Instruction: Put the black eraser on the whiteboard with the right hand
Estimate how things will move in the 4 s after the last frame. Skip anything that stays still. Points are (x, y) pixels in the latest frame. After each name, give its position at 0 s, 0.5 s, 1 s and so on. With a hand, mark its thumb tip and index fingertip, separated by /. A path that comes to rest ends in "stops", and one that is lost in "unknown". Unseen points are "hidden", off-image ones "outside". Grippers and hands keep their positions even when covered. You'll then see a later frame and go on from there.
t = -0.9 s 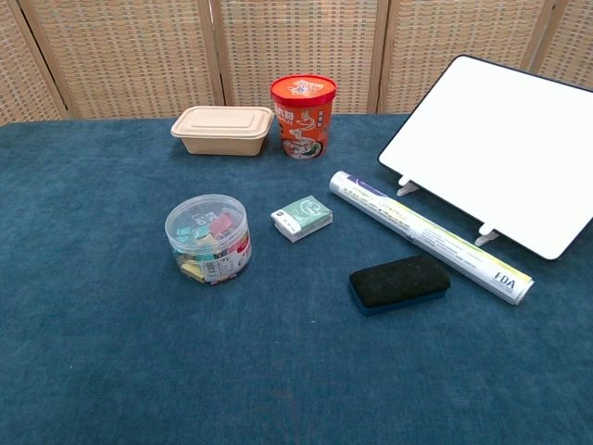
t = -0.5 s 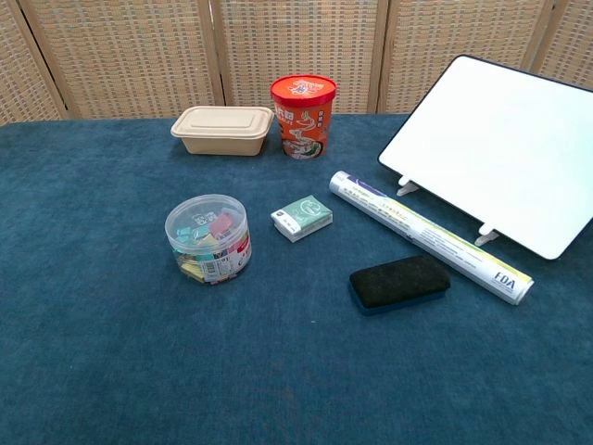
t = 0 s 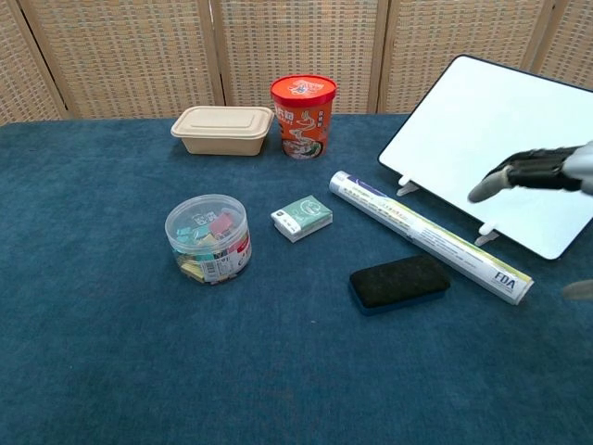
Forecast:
black eraser with blue base: (399, 285) (399, 285) (399, 285) (408, 286) (458, 191) (509, 139) (537, 147) stops
right robot hand: (564, 293)/(471, 198) (473, 328)/(390, 252) (435, 325)/(370, 263) (412, 312)/(381, 268) (461, 217)/(432, 175) (510, 163)/(483, 123) (542, 170)/(508, 126) (547, 165)/(495, 89) (584, 128)/(562, 44)

